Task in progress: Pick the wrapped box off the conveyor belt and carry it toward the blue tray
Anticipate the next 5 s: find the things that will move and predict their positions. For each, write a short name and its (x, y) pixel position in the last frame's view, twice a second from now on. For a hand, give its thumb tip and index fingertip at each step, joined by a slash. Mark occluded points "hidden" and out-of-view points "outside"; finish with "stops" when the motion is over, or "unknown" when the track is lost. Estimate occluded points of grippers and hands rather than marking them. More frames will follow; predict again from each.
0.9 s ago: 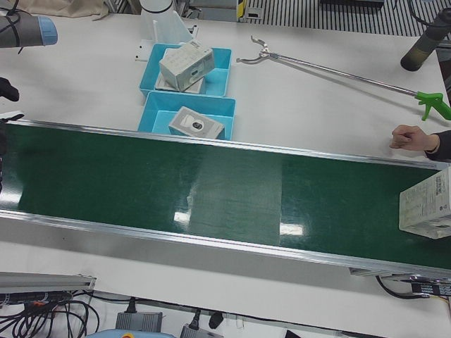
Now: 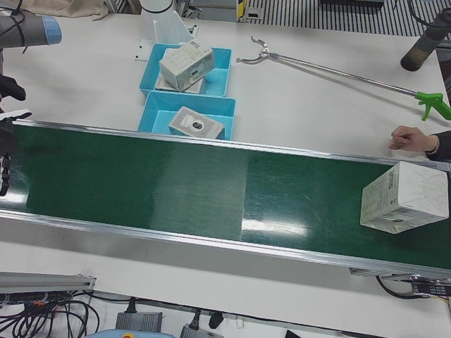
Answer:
plastic-wrapped white box: (404, 197) (379, 195) (355, 192) (330, 190) (305, 187) (281, 184) (255, 181) (230, 178) (205, 175) (183, 173) (160, 170)
left black-and-white robot hand: (31, 113)/(0, 195) (33, 110)/(1, 195) (34, 107)/(3, 195) (35, 104)/(3, 195) (33, 104)/(2, 196) (31, 104)/(1, 196) (32, 104)/(2, 197) (33, 105)/(3, 197) (35, 106)/(5, 198) (27, 109)/(0, 190) (34, 107)/(1, 191)

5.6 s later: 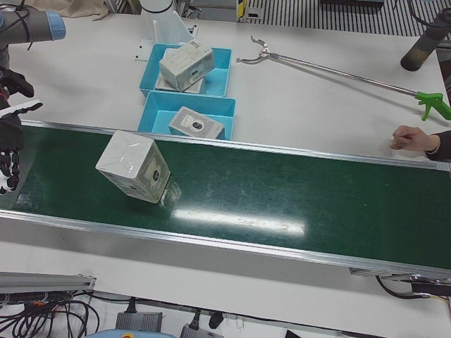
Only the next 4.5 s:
plastic-wrapped white box: (134, 167) (112, 164) (91, 161) (71, 159) (50, 156) (34, 153) (29, 143) (91, 138) (193, 140) (254, 142)
left black-and-white robot hand: (42, 104)/(3, 192) (41, 106)/(3, 194) (42, 110)/(3, 195) (44, 115)/(4, 196) (46, 121)/(5, 197) (41, 124)/(6, 198) (30, 105)/(12, 179) (52, 87)/(43, 152) (97, 78)/(89, 127) (123, 73)/(116, 113)

